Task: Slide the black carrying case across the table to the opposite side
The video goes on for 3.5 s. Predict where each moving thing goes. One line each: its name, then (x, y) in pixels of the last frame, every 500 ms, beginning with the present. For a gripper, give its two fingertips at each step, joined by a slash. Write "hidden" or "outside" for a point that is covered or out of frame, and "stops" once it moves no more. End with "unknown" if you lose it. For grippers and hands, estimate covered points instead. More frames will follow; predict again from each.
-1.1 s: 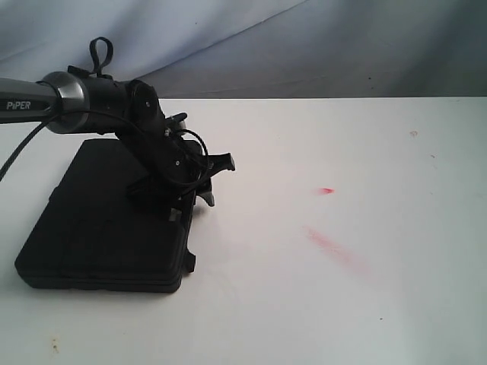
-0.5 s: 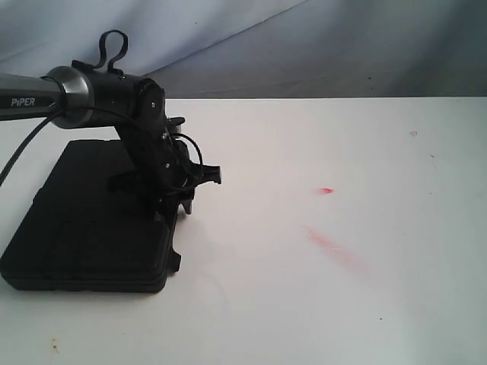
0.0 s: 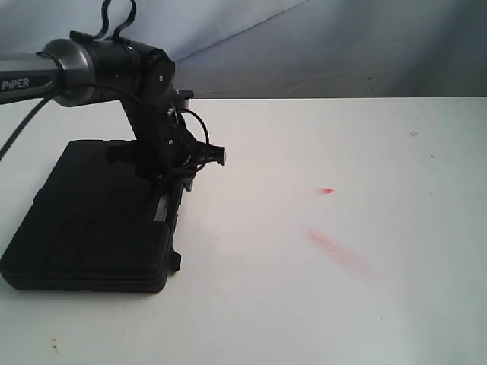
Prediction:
robot's left gripper: (167, 188)/(194, 189) (139, 138)/(149, 138) outside outside outside stops

